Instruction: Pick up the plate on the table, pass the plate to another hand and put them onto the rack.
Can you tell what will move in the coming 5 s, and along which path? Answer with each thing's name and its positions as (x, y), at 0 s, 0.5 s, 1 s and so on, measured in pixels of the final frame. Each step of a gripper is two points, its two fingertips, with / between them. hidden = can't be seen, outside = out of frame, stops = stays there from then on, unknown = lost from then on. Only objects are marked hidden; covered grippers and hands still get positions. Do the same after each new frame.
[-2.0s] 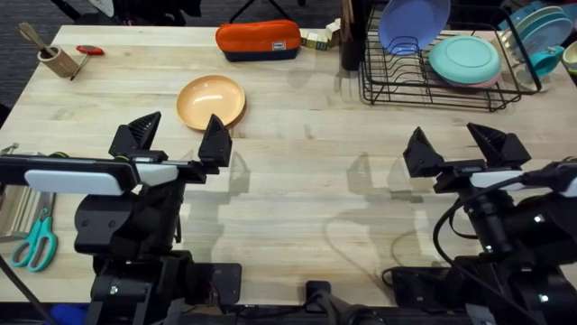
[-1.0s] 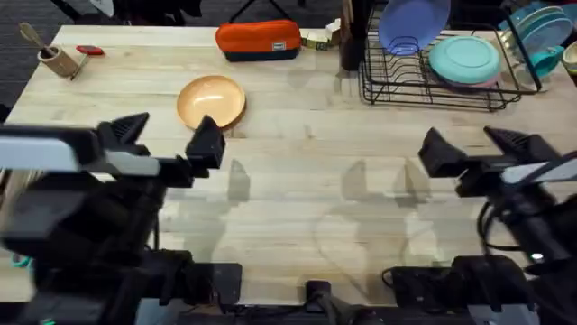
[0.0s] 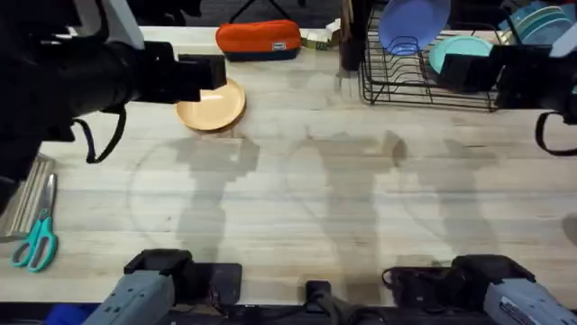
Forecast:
orange plate: (211, 102) (211, 102) (211, 102) (211, 102) (211, 102) (206, 103) (209, 102) (203, 93) (200, 89) (217, 86) (241, 86)
robot's left gripper: (153, 64)/(209, 66) (119, 56)/(176, 54) (136, 70)/(183, 66) (141, 89)/(183, 84) (156, 108)/(193, 104) (166, 107)/(184, 105) (177, 102)/(178, 102) (165, 79)/(165, 79) (165, 63)/(165, 63) (190, 57)/(190, 57) (223, 57)/(223, 57)
robot's right gripper: (450, 62)/(507, 64) (450, 62)/(507, 64) (450, 62)/(507, 64) (450, 62)/(507, 64) (450, 62)/(507, 64) (450, 62)/(507, 64) (450, 62)/(507, 64) (450, 62)/(507, 64) (451, 60)/(507, 66) (448, 54)/(493, 73) (390, 63)/(424, 80)

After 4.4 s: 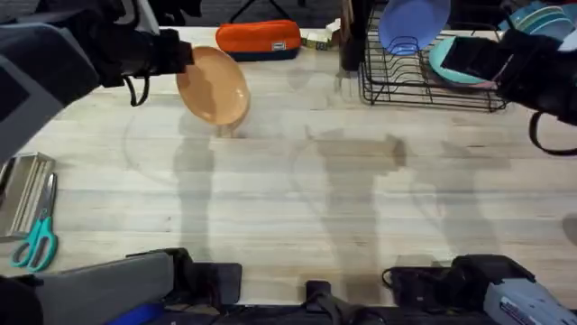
orange plate: (212, 86) (237, 86) (261, 87) (286, 88) (287, 85) (289, 83) (290, 81) (295, 104) (316, 91) (355, 71) (401, 52)
robot's left gripper: (182, 56)/(182, 56) (218, 57)/(218, 57) (244, 58)/(244, 58) (253, 58)/(253, 58) (257, 57)/(257, 57) (256, 56)/(256, 56) (254, 56)/(254, 56) (247, 65)/(267, 45) (235, 67)/(262, 40) (219, 65)/(245, 36) (219, 65)/(245, 36)
robot's right gripper: (453, 54)/(501, 72) (405, 58)/(439, 77) (341, 84)/(373, 96) (310, 83)/(342, 91) (309, 86)/(340, 93) (321, 89)/(330, 91) (329, 89)/(330, 89) (330, 92)/(330, 92) (354, 64)/(354, 64) (396, 39)/(396, 39) (441, 9)/(441, 9)

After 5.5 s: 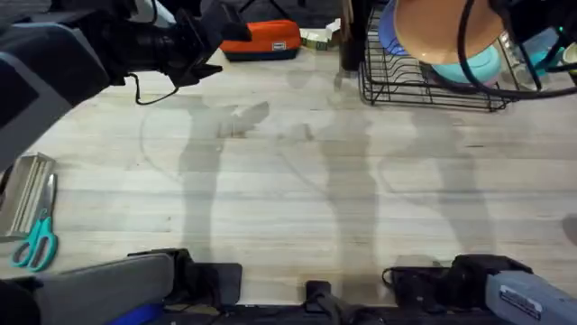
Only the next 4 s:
orange plate: (451, 14) (450, 17) (443, 27) (435, 38) (429, 45) (424, 52) stops
robot's left gripper: (219, 65)/(245, 36) (219, 65)/(245, 35) (218, 65)/(244, 36) (218, 65)/(244, 36) (217, 65)/(243, 36) (217, 65)/(243, 36) (217, 65)/(243, 36) (209, 64)/(238, 38) (160, 35)/(205, 19)
robot's right gripper: outside outside outside (444, 3)/(444, 3) (427, 28)/(427, 28) (423, 39)/(429, 21) (422, 44)/outside (429, 24)/outside (446, 66)/(505, 48)

